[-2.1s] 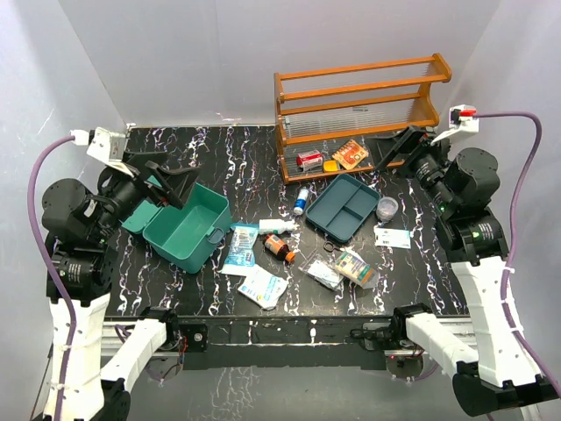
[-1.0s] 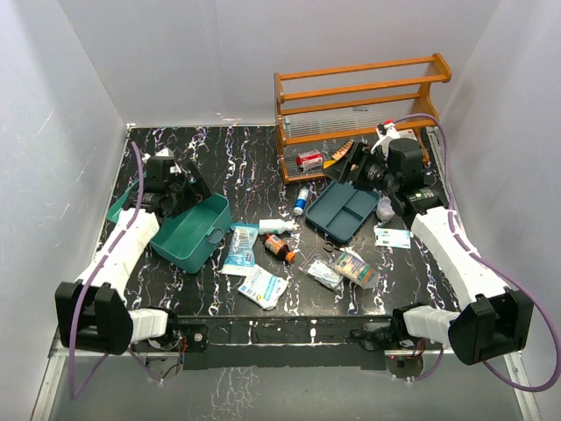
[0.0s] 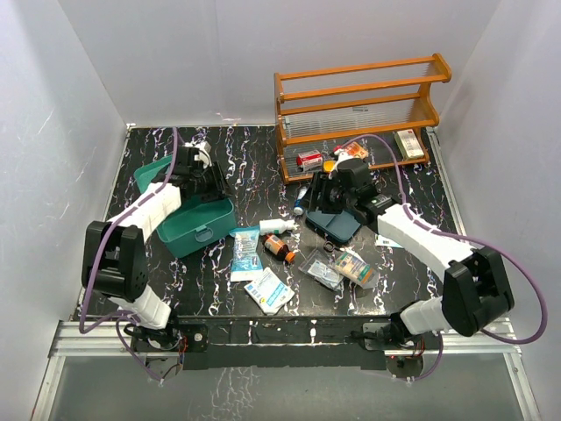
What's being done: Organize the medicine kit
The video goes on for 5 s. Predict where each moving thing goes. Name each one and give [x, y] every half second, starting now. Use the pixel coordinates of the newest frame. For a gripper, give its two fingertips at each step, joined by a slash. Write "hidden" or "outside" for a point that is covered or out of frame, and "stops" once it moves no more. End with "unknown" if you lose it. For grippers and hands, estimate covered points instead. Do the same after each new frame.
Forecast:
green medicine box: [187, 206] [196, 193] stops
brown bottle with orange cap: [279, 247] [279, 247] [279, 247] [279, 247] [277, 248] [269, 245] [265, 238] [267, 236] [267, 237] [267, 239] [234, 191]
robot's left gripper: [225, 197]/[233, 194] [228, 193]/[241, 189] [218, 187]/[235, 184] [217, 179]/[236, 179] [218, 177]/[237, 179] [225, 185]/[240, 202] [252, 220]/[257, 249] [261, 228]/[259, 257] [264, 232]/[261, 251] [262, 234]/[262, 248] [230, 196]/[240, 205]
robot's right gripper: [299, 203]/[313, 205] [287, 226]/[302, 225] [279, 253]/[295, 245] [285, 260]/[295, 252] [286, 259]/[292, 253] [275, 256]/[281, 251] [270, 247]/[276, 246] [269, 248]/[274, 248] [270, 253]/[276, 253] [268, 249]/[281, 248] [277, 214]/[292, 211]

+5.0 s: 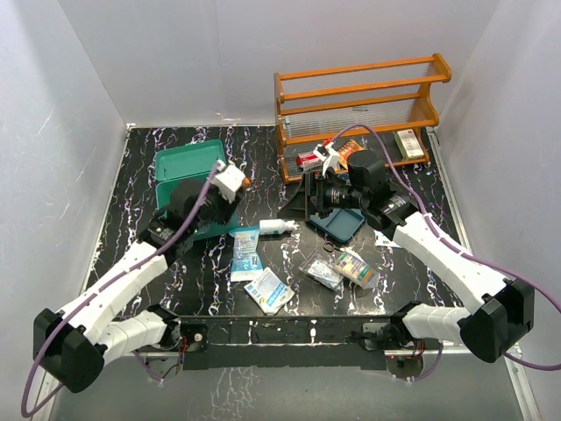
brown bottle with orange cap: [231, 188] [201, 172] [212, 194] [220, 203] [222, 204] stops
robot's left gripper: [227, 193]/[238, 201] [206, 187]/[217, 184] [216, 211]/[226, 205] [218, 214]/[228, 208] [222, 219]/[232, 213] [222, 220]/[235, 213] [215, 216]/[231, 208] [210, 209]/[226, 201] [209, 203]/[224, 194] [212, 202]/[225, 194] [216, 206]/[227, 199]
robot's right gripper: [277, 213]/[292, 210] [277, 209]/[294, 206] [278, 211]/[295, 209] [278, 212]/[295, 210] [278, 214]/[295, 213] [278, 214]/[295, 213] [278, 214]/[295, 213] [288, 217]/[308, 217] [292, 214]/[310, 215] [304, 227]/[321, 228] [296, 215]/[314, 211]

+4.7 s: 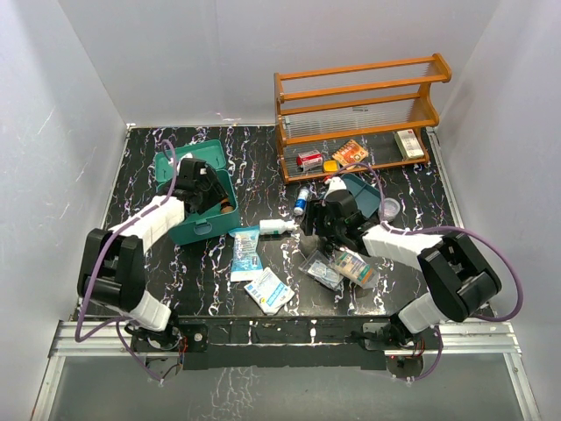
robot's left gripper: [213, 203]/[226, 195] [218, 205]/[225, 201] [226, 209]/[230, 207] [217, 201]/[228, 196] [201, 186]/[218, 180] [209, 166]/[229, 164] [209, 155]/[230, 156] [215, 162]/[236, 170] [243, 179]/[257, 201] [268, 206]/[270, 236] [280, 216]/[276, 246]
robot's right gripper: [302, 224]/[320, 222] [293, 213]/[311, 208] [289, 218]/[306, 212] [283, 224]/[299, 211] [278, 235]/[285, 216] [285, 241]/[288, 230] [280, 239]/[284, 228] [282, 233]/[285, 226] [287, 221]/[290, 216] [290, 235]/[294, 234] [291, 238]/[294, 238]

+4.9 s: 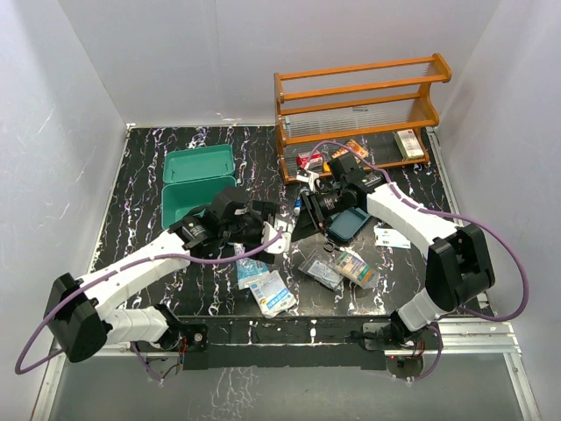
white bottle with green label: [283, 227] [283, 228] [260, 214] [227, 195] [209, 189] [213, 202] [216, 207] [216, 212] [216, 214] [210, 217] [209, 218]
robot's left gripper: [279, 215]/[276, 246] [285, 222]/[281, 240] [280, 222]/[280, 236] [237, 198]/[249, 206] [201, 199]/[213, 195] [210, 212]/[221, 210] [211, 217]/[222, 216] [209, 217]/[227, 215] [206, 209]/[228, 205] [208, 202]/[219, 199] [198, 218]/[212, 213]
robot's right gripper: [291, 238]/[294, 238] [291, 239]/[295, 238] [296, 229]/[307, 224] [316, 185]/[334, 183] [322, 183]/[341, 183] [322, 191]/[339, 190] [317, 193]/[334, 192] [315, 186]/[332, 184] [315, 185]/[331, 183] [315, 188]/[332, 186] [315, 190]/[331, 188]

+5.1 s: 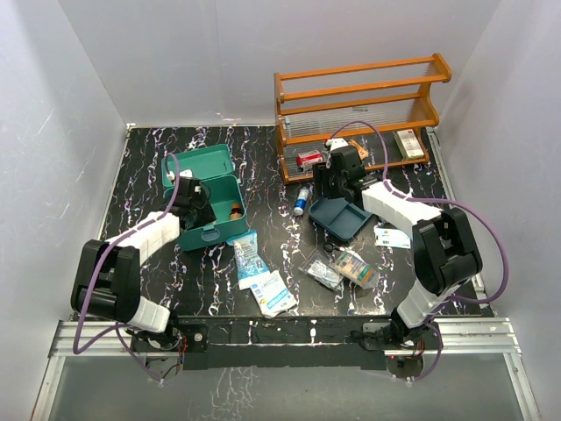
white bottle with green label: [209, 218] [221, 211] stops
long blue and clear packet: [249, 259] [249, 259] [249, 259] [249, 259] [249, 259] [249, 259] [249, 259] [249, 259] [249, 259] [251, 259] [265, 243]
robot's left gripper: [200, 220]/[210, 216] [214, 212]/[218, 211] [211, 214]/[221, 210] [210, 211]/[221, 205] [215, 212]/[220, 209] [214, 202]/[224, 196] [190, 173]/[210, 164] [170, 161]/[200, 150] [180, 164]/[209, 154] [182, 164]/[211, 155] [188, 161]/[216, 153]
robot's right gripper: [314, 191]/[331, 189] [314, 192]/[330, 190] [314, 192]/[331, 189] [315, 193]/[332, 190] [316, 194]/[332, 191] [317, 190]/[335, 188] [297, 200]/[315, 197] [259, 234]/[275, 227] [249, 246]/[261, 241] [246, 242]/[251, 241] [260, 225]/[262, 224]

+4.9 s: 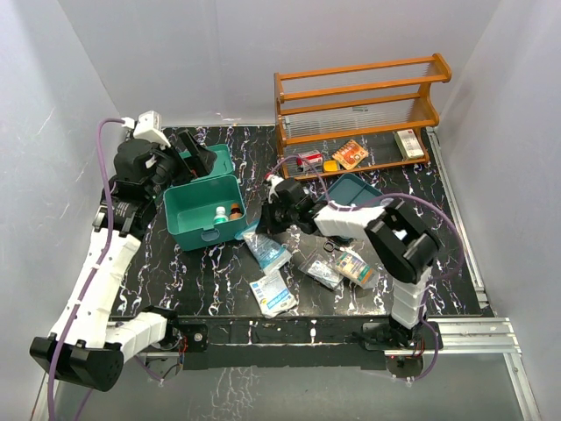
green medicine box: [203, 198] [203, 198] [203, 198] [203, 198] [203, 198] [203, 198] [203, 198] [203, 198] [204, 199] [208, 202] [214, 205]
brown bottle with orange cap: [236, 210] [236, 210] [236, 210] [236, 210] [236, 210] [236, 210] [236, 210] [236, 210] [237, 210] [241, 210] [249, 207]
white bottle with green label: [221, 216] [221, 216] [221, 216] [221, 216] [221, 216] [221, 216] [221, 216] [221, 216] [221, 216] [226, 217] [238, 217]
long blue and clear packet: [264, 247] [271, 217] [273, 206] [269, 207] [266, 208] [247, 208] [224, 208] [201, 209] [197, 210] [202, 208] [211, 201]
robot's left gripper: [186, 162]/[214, 153] [221, 164]/[243, 166] [237, 173]/[253, 181] [244, 189]/[255, 195] [251, 198]/[252, 200] [247, 197]/[248, 198] [211, 185]/[211, 186] [188, 198]/[189, 199] [194, 206]/[195, 207] [196, 203]/[197, 204] [205, 188]/[207, 189]
robot's right gripper: [257, 230]/[258, 230] [272, 186]/[274, 185] [264, 189]/[265, 188] [254, 190]/[255, 189] [252, 191]/[254, 189] [256, 190]/[266, 181] [273, 173]/[285, 166] [248, 191]/[265, 181] [238, 209]/[252, 201] [254, 202]/[264, 196] [267, 193]/[276, 188]

